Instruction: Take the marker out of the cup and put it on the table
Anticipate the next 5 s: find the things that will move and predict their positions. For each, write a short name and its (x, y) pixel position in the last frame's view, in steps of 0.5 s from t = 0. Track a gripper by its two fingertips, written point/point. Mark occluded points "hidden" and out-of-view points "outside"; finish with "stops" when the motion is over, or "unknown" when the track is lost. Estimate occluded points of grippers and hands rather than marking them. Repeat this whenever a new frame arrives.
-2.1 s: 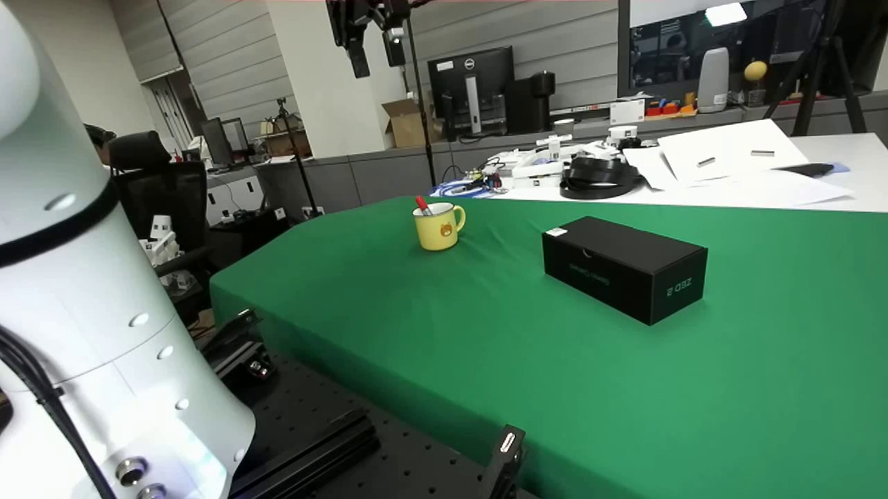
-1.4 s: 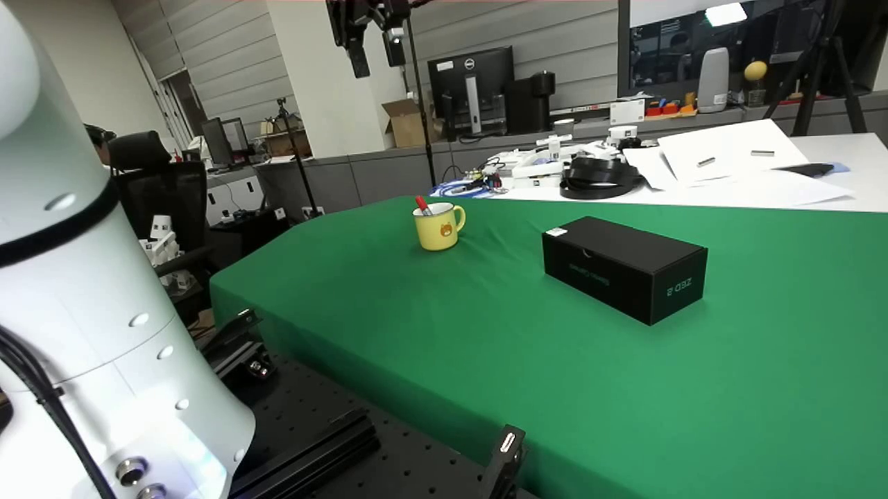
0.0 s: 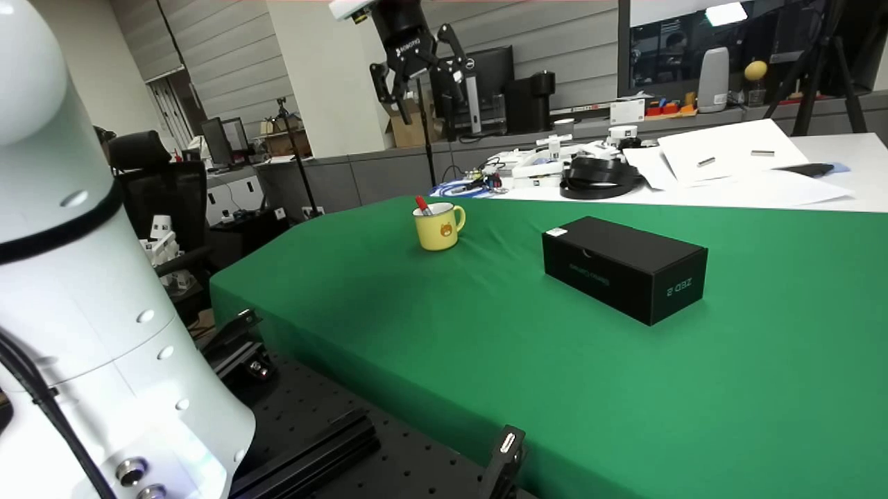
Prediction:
gripper: (458, 100)/(412, 122) (461, 113)/(421, 134) (440, 125)/(406, 146) (440, 124)/(407, 145) (448, 132)/(418, 154) (457, 166)/(429, 185) (450, 176)/(423, 195) (443, 181)/(414, 198) (440, 187)/(411, 202) (439, 192)/(409, 208) (437, 196)/(409, 210)

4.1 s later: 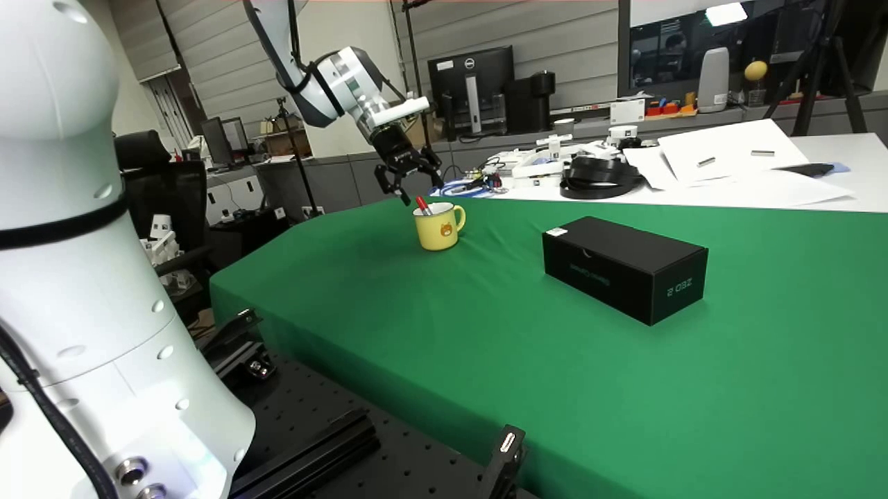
grey marker with red cap: (434, 219) (434, 219) (435, 219) (436, 218) (436, 212) (433, 191) (420, 181) (406, 194) (392, 207) (384, 219) (386, 229)
gripper: (440, 187)/(410, 203) (438, 193)/(409, 208) (436, 197)/(410, 210) (428, 203)/(417, 209) (427, 201)/(420, 204) (427, 177)/(420, 180) (410, 165)/(403, 169) (390, 168)/(385, 172) (377, 189)/(373, 194) (371, 211)/(368, 215) (373, 222)/(369, 226)

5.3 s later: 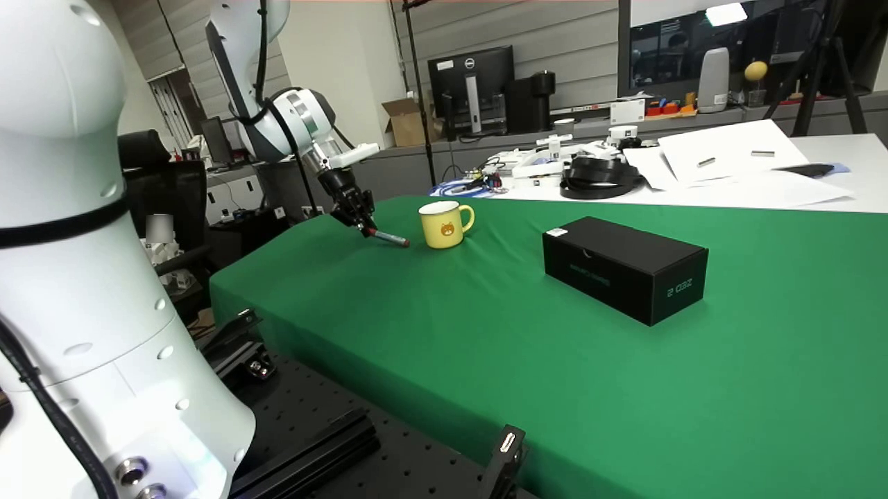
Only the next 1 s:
gripper: (374, 231)/(369, 235) (373, 236)/(367, 240) (378, 212)/(360, 222)

